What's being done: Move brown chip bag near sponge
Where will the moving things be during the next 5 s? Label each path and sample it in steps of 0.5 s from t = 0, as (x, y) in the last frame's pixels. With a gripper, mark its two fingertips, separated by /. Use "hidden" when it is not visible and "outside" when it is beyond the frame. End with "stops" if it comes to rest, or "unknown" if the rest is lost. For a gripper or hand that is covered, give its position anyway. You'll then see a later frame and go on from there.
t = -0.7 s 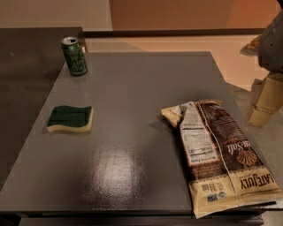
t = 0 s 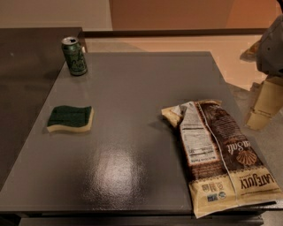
brown chip bag: (221, 158) (221, 158) (221, 158) (220, 158) (220, 158) (219, 158) (218, 153) (213, 144) (197, 132) (176, 122) (150, 117)
robot gripper: (252, 128)/(246, 121) (242, 138)/(239, 129) (232, 147)/(231, 137) (223, 155)/(224, 143) (217, 157)/(218, 146) (210, 160)/(213, 149) (207, 153)/(210, 145) (204, 141)/(206, 137) (189, 127)/(191, 123) (168, 117)/(170, 113) (144, 113)/(146, 109)

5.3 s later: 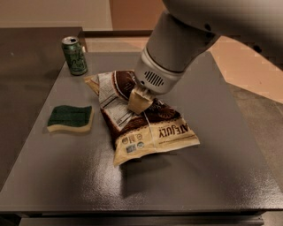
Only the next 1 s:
brown chip bag: (140, 117) (131, 117) (124, 123)
robot gripper: (133, 112)/(135, 108) (124, 113)/(127, 108) (117, 121)/(122, 110)

